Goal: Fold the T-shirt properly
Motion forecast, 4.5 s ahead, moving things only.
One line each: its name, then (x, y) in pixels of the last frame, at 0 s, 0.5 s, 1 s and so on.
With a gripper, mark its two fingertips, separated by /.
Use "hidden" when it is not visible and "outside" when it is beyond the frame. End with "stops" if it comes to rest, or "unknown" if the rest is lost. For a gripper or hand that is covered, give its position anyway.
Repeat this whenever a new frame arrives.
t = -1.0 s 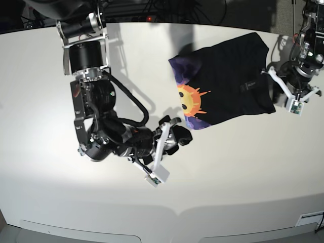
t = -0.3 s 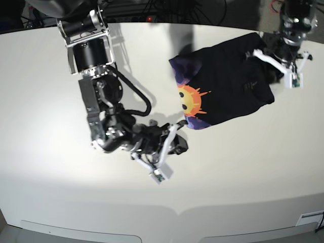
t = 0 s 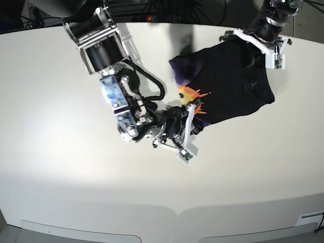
black T-shirt with sun print: (222, 80) (221, 87) (220, 97) (218, 107) stops
robot's left gripper: (244, 65)/(244, 65) (248, 76)/(248, 76) (246, 119)/(246, 119) (230, 139)/(230, 139) (249, 153)/(249, 153) (258, 80)/(258, 80) (266, 10)/(266, 10) outside outside outside
robot's right gripper: (217, 130)/(217, 130) (194, 121)/(193, 122) (189, 92)/(189, 93) (208, 78)/(207, 78) (196, 95)/(196, 95) (138, 69)/(137, 69) outside outside outside (111, 3)/(111, 3)

